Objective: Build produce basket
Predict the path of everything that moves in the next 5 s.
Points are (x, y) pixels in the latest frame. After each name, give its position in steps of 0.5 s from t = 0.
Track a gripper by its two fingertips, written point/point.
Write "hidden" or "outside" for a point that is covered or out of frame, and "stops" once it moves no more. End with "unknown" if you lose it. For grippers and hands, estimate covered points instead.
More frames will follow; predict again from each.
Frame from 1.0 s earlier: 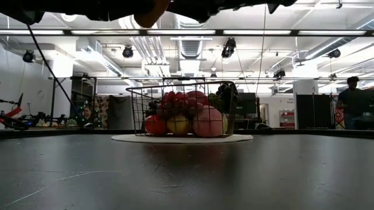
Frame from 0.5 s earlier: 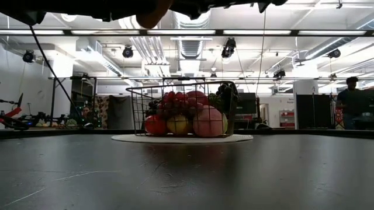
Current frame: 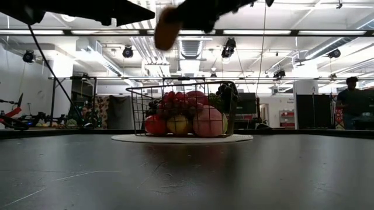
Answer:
orange mango: (167, 29) (210, 86) (217, 89) (218, 92) (218, 96) (219, 98) (221, 98) stops
pink peach: (209, 122) (209, 122) (214, 122) (214, 122) (215, 122) stops
red grape bunch: (179, 105) (179, 105) (183, 105) (184, 105) (184, 105) (185, 105) (188, 106) stops
left gripper: (155, 16)/(153, 12) (154, 22)/(153, 19) (154, 22)/(153, 19) (154, 22)/(153, 19) (154, 22)/(153, 19) (148, 19)/(146, 15) (133, 10)/(131, 7) (113, 10)/(111, 6) (93, 19)/(92, 15) (86, 22)/(85, 18) (87, 24)/(86, 21)
right gripper: (165, 17)/(174, 23) (200, 77)/(215, 80) (209, 82)/(225, 83) (216, 87)/(228, 88) (224, 93)/(231, 94) (222, 84)/(228, 85) (209, 54)/(214, 52) (221, 27)/(224, 23) (266, 14)/(268, 11) (287, 20)/(289, 17) (287, 29)/(289, 26)

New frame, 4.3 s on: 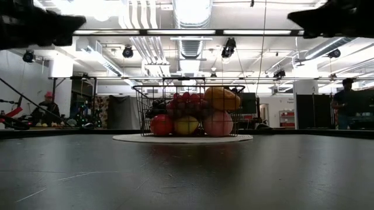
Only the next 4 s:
left gripper: (86, 21)/(85, 17) (87, 23)/(85, 20) (88, 26)/(86, 23) (88, 29)/(87, 26) (90, 34)/(88, 31) (90, 40)/(89, 36) stops
right gripper: (287, 16)/(289, 14) (287, 25)/(289, 22) (287, 34)/(288, 31) (286, 41)/(288, 37) stops

